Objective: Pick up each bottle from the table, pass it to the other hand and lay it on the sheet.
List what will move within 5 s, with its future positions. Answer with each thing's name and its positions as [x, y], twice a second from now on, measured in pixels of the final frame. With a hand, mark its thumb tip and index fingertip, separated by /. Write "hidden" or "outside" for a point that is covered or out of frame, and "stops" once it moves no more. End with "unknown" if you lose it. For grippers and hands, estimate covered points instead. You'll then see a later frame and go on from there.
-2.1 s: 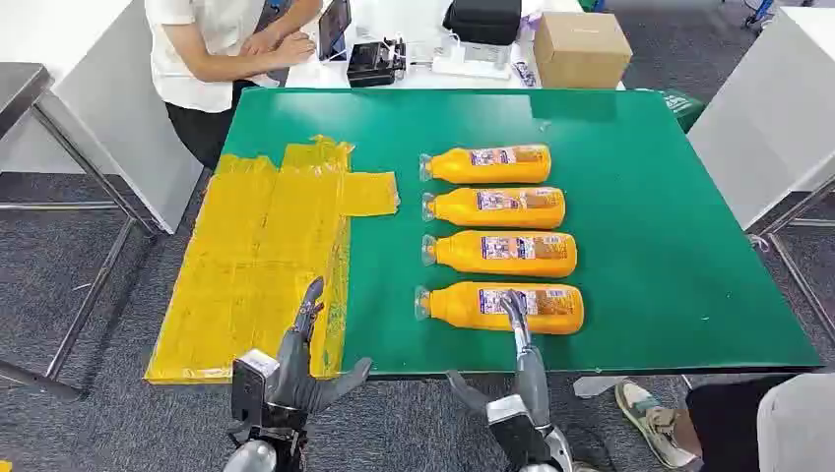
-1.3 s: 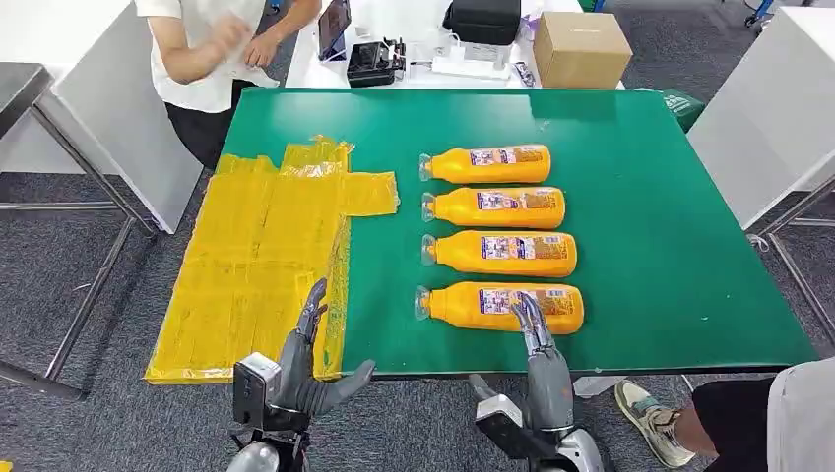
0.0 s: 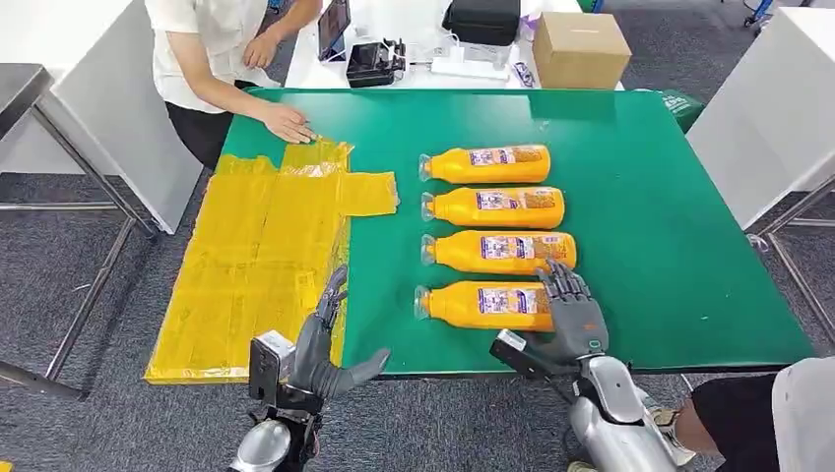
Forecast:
orange detergent bottle: [502, 306] [496, 292] [491, 287] [464, 285] [429, 287] [383, 292] [339, 302] [315, 308] [313, 298] [268, 258] [264, 253]
left robot hand: [389, 351]/[346, 267] [390, 348]/[348, 265] [390, 349]/[348, 266] [373, 345]/[335, 282] [365, 344]/[330, 291] [372, 349]/[338, 288] [368, 340]/[334, 281] [355, 318]/[317, 271] [353, 313]/[303, 270] [306, 270]/[260, 233] [292, 269]/[263, 227]
right robot hand: [519, 342]/[540, 271] [514, 321]/[527, 258] [513, 314]/[524, 266] [478, 326]/[493, 275] [440, 332]/[455, 280] [400, 330]/[406, 280] [369, 336]/[366, 286] [355, 350]/[348, 292] [344, 359]/[344, 286] [345, 390]/[344, 311] [343, 395]/[341, 316]

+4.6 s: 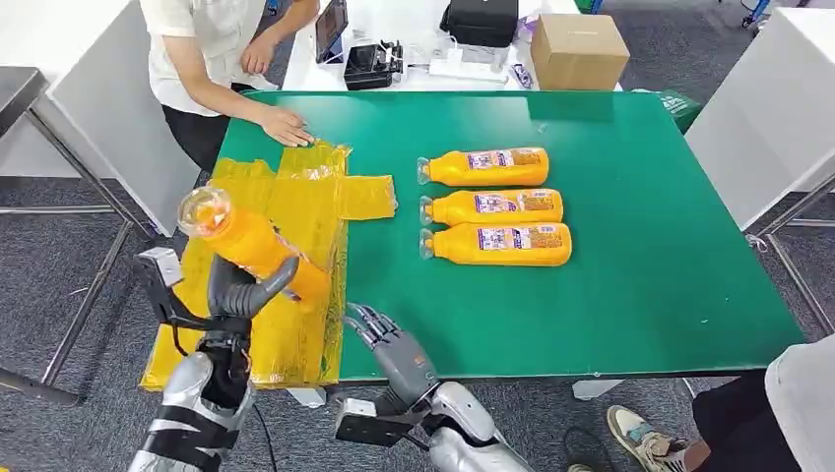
orange detergent bottle: [257, 249] [266, 253] [274, 258] [280, 263] [283, 267] [283, 267] [283, 267] [283, 267] [284, 266] [296, 194] [299, 162]
orange detergent bottle: [497, 244] [497, 244] [497, 244] [497, 244] [497, 244] [497, 244] [504, 250] [531, 275] [529, 272] [536, 276] [498, 278]
left robot hand: [295, 259]/[250, 224] [291, 272]/[266, 228] [287, 284]/[281, 232] [296, 287]/[298, 226] [293, 272]/[274, 206] [249, 250]/[193, 188] [220, 239]/[134, 177] [259, 255]/[177, 178] [268, 256]/[189, 178] [271, 267]/[196, 193] [306, 306]/[250, 236]
right robot hand: [346, 398]/[344, 318] [342, 394]/[341, 315] [338, 390]/[337, 313] [338, 387]/[337, 307] [353, 383]/[360, 305] [407, 365]/[421, 292] [492, 328]/[511, 261] [516, 302]/[533, 237] [530, 296]/[544, 237] [547, 301]/[560, 254] [505, 309]/[521, 260]
human hand on the left: [304, 124]/[314, 140] [304, 124]/[314, 140] [304, 124]/[314, 140] [305, 124]/[315, 140] [306, 124]/[316, 139] [347, 156]/[356, 170] [434, 226]/[440, 243] [446, 254]/[446, 276] [341, 244]/[335, 274] [301, 178]/[294, 207] [273, 170]/[275, 194]
human hand on the right: [245, 53]/[243, 70] [247, 56]/[245, 73] [249, 59]/[248, 76] [252, 66]/[258, 83] [255, 69]/[266, 83] [260, 74]/[269, 87] [266, 80]/[274, 91] outside [265, 81]/[273, 93] outside outside

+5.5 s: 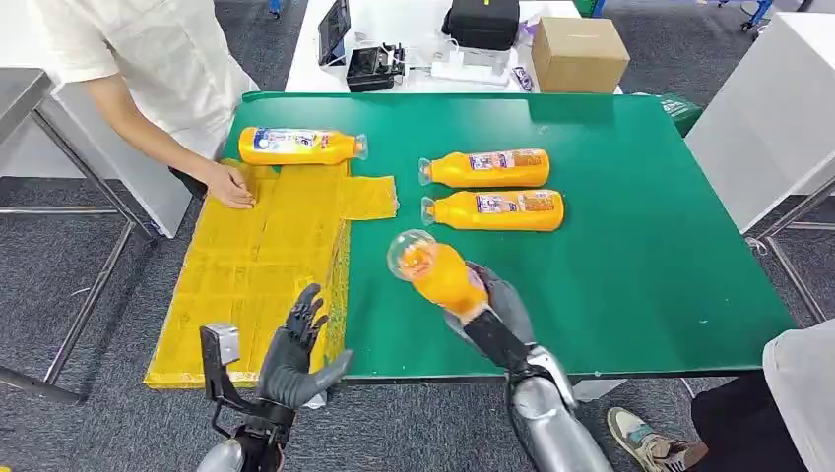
orange detergent bottle: [447, 279] [378, 296] [360, 295] [342, 294] [324, 293] [307, 282] [278, 236] [264, 231] [277, 244] [288, 259] [283, 273]
left robot hand: [350, 352]/[316, 286] [367, 343]/[329, 286] [361, 329]/[322, 280] [356, 316]/[315, 275] [351, 303]/[308, 270] [330, 286]/[296, 246] [312, 258]/[265, 206] [295, 262]/[298, 206] [298, 278]/[298, 225] [313, 280]/[284, 227] [312, 288]/[283, 230]
right robot hand: [447, 317]/[467, 263] [389, 339]/[398, 283] [370, 344]/[381, 279] [351, 349]/[365, 275] [331, 353]/[348, 271] [329, 349]/[338, 271] [341, 348]/[351, 265] [341, 353]/[350, 269] [323, 363]/[326, 276] [318, 367]/[317, 280] [333, 364]/[333, 279]
human hand on the left: [244, 180]/[256, 200] [244, 180]/[254, 200] [246, 179]/[255, 199] [247, 178]/[255, 199] [249, 177]/[256, 198] [249, 177]/[256, 198] [235, 173]/[241, 193] [234, 169]/[240, 190] [232, 169]/[240, 188] [231, 168]/[241, 185] [262, 181]/[269, 199]
human hand on the right: outside outside outside outside outside outside outside outside outside [229, 62]/[225, 77] [197, 88]/[193, 102]
second person's hand: outside outside outside outside outside outside outside [823, 146]/[815, 123] [785, 173]/[755, 148] [799, 154]/[775, 136] [830, 117]/[815, 107]

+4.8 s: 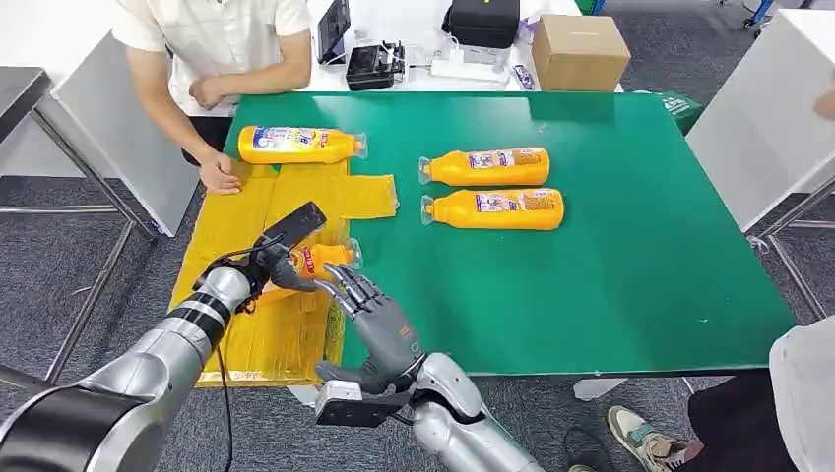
orange detergent bottle: [283, 272] [283, 273] [283, 273] [283, 274] [280, 275] [280, 275] [281, 235] [286, 179] [292, 173] stops
orange detergent bottle: [496, 207] [498, 226] [500, 246] [504, 272] [509, 289] [514, 286] [491, 275] [486, 275] [483, 273] [469, 264] [443, 252]
black round disc: hidden hidden hidden hidden [822, 13] [812, 50] [805, 65] [778, 92] [748, 115] [761, 113] hidden
left robot hand: [317, 286]/[290, 232] [304, 291]/[273, 227] [292, 296]/[257, 223] [278, 300]/[237, 219] [267, 329]/[221, 243] [270, 330]/[223, 244] [279, 309]/[235, 223] [284, 305]/[242, 220] [294, 301]/[254, 217] [312, 302]/[278, 221] [325, 321]/[298, 246]
right robot hand: [318, 366]/[316, 280] [354, 361]/[360, 278] [390, 356]/[404, 276] [471, 338]/[493, 271] [574, 326]/[577, 261] [578, 318]/[584, 250] [546, 307]/[553, 241] [520, 304]/[524, 241] [500, 300]/[500, 246] [486, 290]/[490, 247] [460, 286]/[467, 238]
human hand on the left: [232, 168]/[241, 185] [307, 200]/[310, 220] [382, 232]/[379, 254] [444, 265]/[436, 287] [450, 271]/[438, 292] [376, 236]/[365, 267] [301, 209]/[296, 238] [299, 162]/[295, 188] [277, 187]/[273, 211] [255, 232]/[251, 251] [255, 237]/[250, 252]
human hand on the right: [196, 85]/[192, 98] [198, 94]/[194, 108] [200, 103]/[195, 117] [202, 111]/[197, 125] [200, 113]/[194, 128] [200, 112]/[196, 125] outside [209, 117]/[203, 130] outside outside outside
second person's hand: [830, 117]/[815, 107] outside outside outside outside [814, 63]/[779, 40] [806, 80]/[766, 61] [773, 105]/[741, 89] [740, 126]/[719, 109] [753, 126]/[732, 104] outside

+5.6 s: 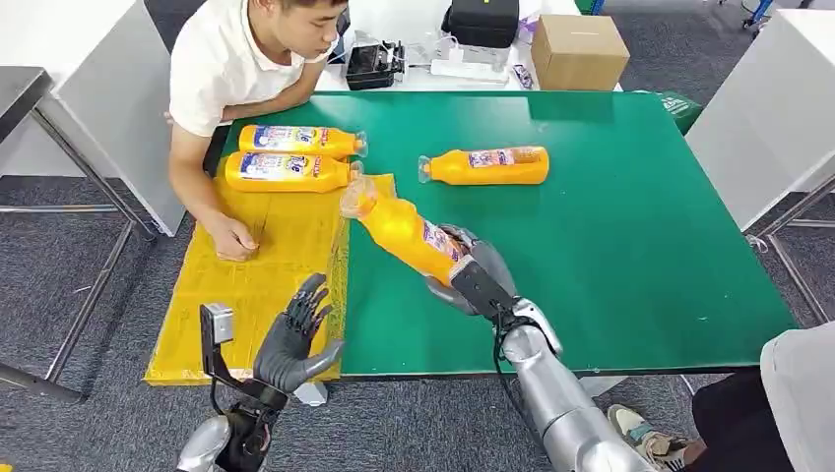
orange detergent bottle: [411, 239] [342, 265] [300, 297] [292, 301] [286, 303] [283, 280] [283, 246] [284, 247] [283, 262] [290, 271] [290, 270]
left robot hand: [341, 343]/[322, 275] [360, 352]/[333, 284] [352, 326]/[318, 258] [339, 321]/[321, 254] [330, 318]/[307, 271] [322, 289]/[267, 261] [303, 275]/[255, 223] [301, 276]/[277, 221] [291, 286]/[294, 233] [313, 291]/[318, 228] [335, 278]/[321, 212]
right robot hand: [428, 282]/[441, 227] [369, 312]/[374, 252] [343, 351]/[334, 280] [333, 351]/[326, 280] [325, 359]/[307, 274] [331, 383]/[317, 284] [332, 403]/[295, 321] [324, 407]/[289, 320] [304, 408]/[270, 317] [300, 406]/[266, 319] [311, 406]/[275, 320]
human hand on the left: [256, 244]/[248, 253] [253, 244]/[245, 253] [250, 243]/[244, 254] [254, 244]/[245, 254] [249, 241]/[241, 252] [244, 237]/[236, 252] [220, 225]/[213, 242] [208, 218]/[201, 235] [204, 226]/[195, 240] stops

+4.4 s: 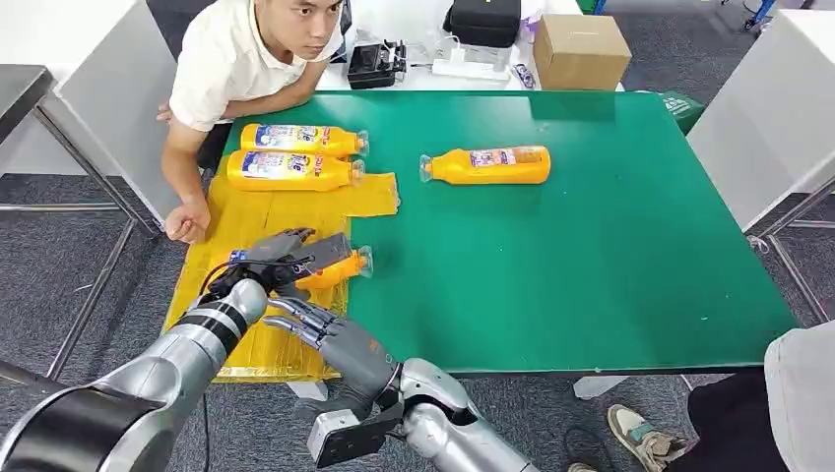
orange detergent bottle: [290, 271] [290, 270] [290, 270] [290, 270] [290, 270] [290, 270] [286, 261] [280, 250] [277, 210] [277, 202] [277, 202]
orange detergent bottle: [487, 166] [487, 166] [487, 166] [487, 166] [489, 181] [500, 256] [502, 274] stops
black round disc: hidden hidden hidden hidden hidden hidden hidden [832, 63] [814, 78] [803, 85] [793, 70]
left robot hand: [305, 292]/[313, 231] [344, 284]/[338, 216] [297, 269]/[257, 206] [269, 323]/[213, 248] [315, 367]/[278, 273] [345, 357]/[308, 272] [348, 358]/[309, 275] [344, 361]/[301, 280] [350, 350]/[307, 273] [355, 346]/[312, 269] [359, 343]/[314, 266]
right robot hand: [299, 407]/[265, 319] [307, 404]/[271, 318] [347, 402]/[317, 315] [448, 356]/[474, 262] [525, 315]/[577, 243] [527, 324]/[565, 258] [528, 322]/[556, 257] [528, 317]/[548, 253] [519, 314]/[540, 249] [518, 312]/[540, 251] [519, 306]/[540, 246]
human hand on the left: [205, 227]/[196, 241] [205, 227]/[196, 241] [212, 208]/[203, 225] [286, 156]/[281, 176] [448, 179]/[434, 195] [441, 245]/[430, 264] [383, 249]/[375, 272] [313, 237]/[308, 266] [302, 192]/[302, 220] [250, 75]/[259, 91] [265, 86]/[269, 100]
human hand on the right: [167, 104]/[158, 117] [166, 104]/[155, 117] [166, 101]/[157, 114] [171, 110]/[162, 118] [188, 140]/[171, 126] [189, 143]/[170, 129] outside outside [200, 117]/[192, 125] [205, 109]/[193, 101] [224, 17]/[211, 27]
second person's hand: outside outside outside outside outside outside outside [833, 76]/[813, 46] [812, 93]/[780, 70] [793, 97]/[774, 78] [780, 83]/[766, 60]

